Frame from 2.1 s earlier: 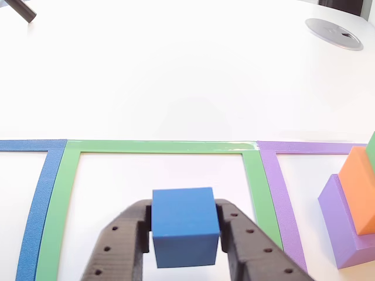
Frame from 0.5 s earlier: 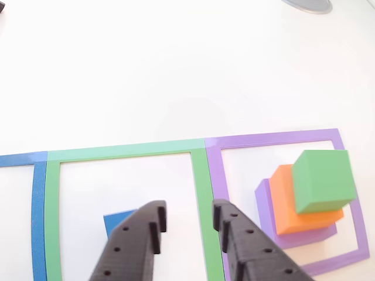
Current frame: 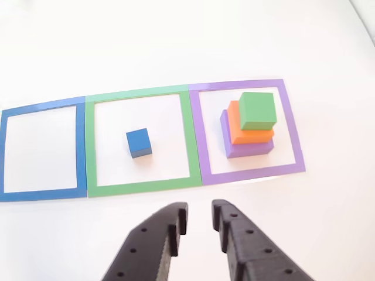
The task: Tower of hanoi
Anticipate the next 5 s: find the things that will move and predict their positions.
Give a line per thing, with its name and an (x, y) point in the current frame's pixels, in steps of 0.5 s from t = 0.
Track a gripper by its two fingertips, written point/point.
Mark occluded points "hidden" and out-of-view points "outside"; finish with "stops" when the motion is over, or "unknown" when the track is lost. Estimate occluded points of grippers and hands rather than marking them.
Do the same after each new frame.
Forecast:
small blue cube: (139, 143) (107, 160) (67, 188) (27, 233) hidden hidden hidden hidden hidden hidden hidden
green block: (258, 111) (203, 115) (156, 125) (126, 153) (121, 186) (124, 215) (134, 206) (154, 221) (171, 221) (174, 219) (175, 218)
orange block: (250, 122) (200, 128) (155, 139) (128, 171) (124, 209) (127, 241) (135, 235) (154, 249) (169, 248) (176, 250) (182, 241)
black two-finger gripper: (183, 204)/(217, 201) (183, 204)/(217, 201) (141, 202)/(217, 201) (88, 204)/(217, 201) (50, 209)/(217, 201) (26, 214)/(217, 201) (26, 214)/(217, 201) (34, 212)/(217, 201) (79, 204)/(217, 201) (116, 201)/(218, 201) (124, 201)/(219, 201)

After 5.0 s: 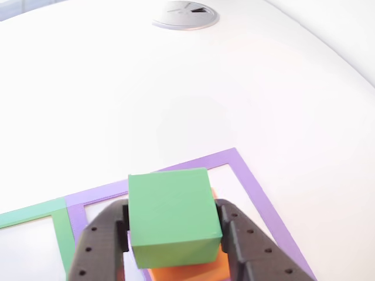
small blue cube: hidden (76, 242) (158, 164) (216, 183) (249, 197) (267, 205) hidden (363, 275) (364, 277) (364, 279) (261, 231)
green block: (175, 218) (175, 219) (175, 219) (175, 219) (175, 219) (175, 218) (175, 218) (174, 221) (170, 234) (167, 247) (121, 206)
orange block: (182, 241) (214, 202) (268, 151) (317, 190) (353, 211) (373, 222) hidden hidden hidden hidden (359, 229)
black two-finger gripper: (124, 201)/(219, 201) (124, 201)/(219, 201) (124, 201)/(219, 201) (124, 201)/(219, 201) (124, 201)/(219, 201) (124, 201)/(219, 201) (124, 201)/(219, 201) (119, 201)/(218, 201) (94, 203)/(218, 201) (70, 205)/(217, 201) (162, 203)/(217, 201)

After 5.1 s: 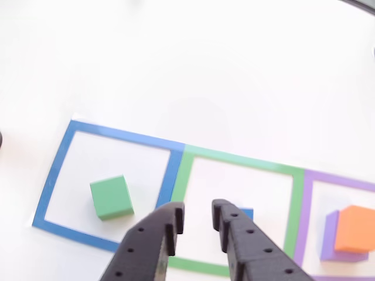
small blue cube: (240, 222) (177, 183) (127, 166) (129, 237) (135, 271) (143, 248) (149, 233) (162, 234) (174, 231) (185, 215) (185, 214)
green block: (111, 197) (65, 182) (29, 169) hidden hidden hidden hidden hidden hidden hidden hidden
orange block: (359, 229) (294, 170) (254, 138) (305, 208) (344, 236) (358, 203) (366, 184) (370, 180) (373, 178) hidden (371, 189)
black two-finger gripper: (180, 203)/(217, 201) (163, 202)/(217, 201) (138, 202)/(217, 201) (86, 205)/(217, 201) (54, 207)/(217, 201) (53, 208)/(217, 201) (55, 207)/(217, 201) (71, 205)/(217, 201) (107, 202)/(217, 201) (146, 201)/(219, 201) (146, 201)/(219, 201)

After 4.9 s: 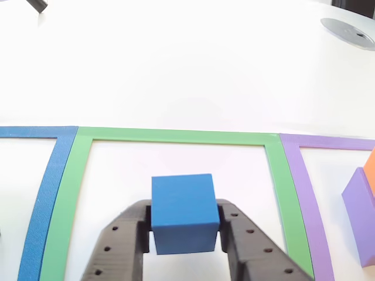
small blue cube: (185, 214) (185, 214) (185, 214) (185, 214) (185, 214) (185, 214) (185, 214) (185, 214) (185, 214) (183, 225) (168, 254)
green block: hidden (20, 238) (98, 176) (158, 177) (157, 201) (145, 248) (153, 255) (165, 252) (178, 249) (180, 253) (167, 268)
orange block: (373, 173) (359, 229) (321, 192) (332, 213) (364, 246) hidden hidden hidden hidden hidden hidden
black two-finger gripper: (146, 201)/(219, 201) (146, 201)/(219, 201) (146, 201)/(219, 201) (146, 201)/(219, 201) (146, 201)/(219, 201) (146, 201)/(219, 201) (146, 201)/(219, 201) (146, 201)/(219, 201) (146, 201)/(219, 201) (114, 202)/(218, 201) (89, 203)/(217, 201)

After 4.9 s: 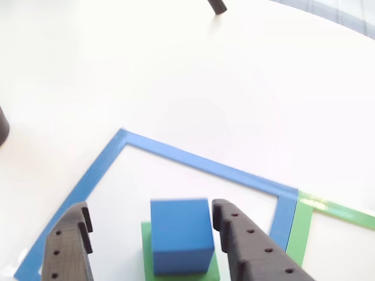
small blue cube: (182, 237) (117, 228) (57, 181) (17, 191) (0, 212) hidden hidden hidden hidden hidden hidden
green block: (180, 258) (121, 236) (64, 189) (22, 196) (2, 217) hidden hidden hidden hidden hidden hidden
orange block: hidden (356, 227) (276, 169) (184, 128) (138, 134) (116, 173) (100, 226) (110, 223) (132, 219) (153, 222) (165, 221)
black two-finger gripper: (82, 203)/(217, 201) (149, 203)/(217, 201) (183, 204)/(217, 201) (183, 204)/(217, 201) (132, 205)/(217, 201) (35, 212)/(217, 201) (4, 221)/(217, 201) (1, 222)/(217, 201) (11, 219)/(217, 201) (59, 209)/(218, 201) (100, 202)/(219, 201)

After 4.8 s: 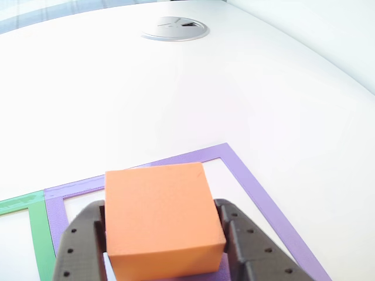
small blue cube: hidden hidden (1, 204) (44, 149) (60, 143) (42, 148) hidden hidden hidden hidden hidden
green block: hidden hidden (5, 208) (52, 154) (67, 149) (52, 153) hidden hidden hidden hidden hidden
orange block: (165, 221) (165, 221) (165, 221) (165, 221) (165, 221) (165, 221) (165, 221) (165, 221) (164, 222) (153, 238) (138, 250)
black two-finger gripper: (100, 202)/(219, 201) (100, 202)/(219, 201) (100, 202)/(219, 201) (100, 202)/(219, 201) (100, 202)/(219, 201) (100, 202)/(219, 201) (100, 202)/(219, 201) (100, 202)/(219, 201) (95, 202)/(218, 201) (71, 205)/(217, 201) (106, 205)/(217, 201)

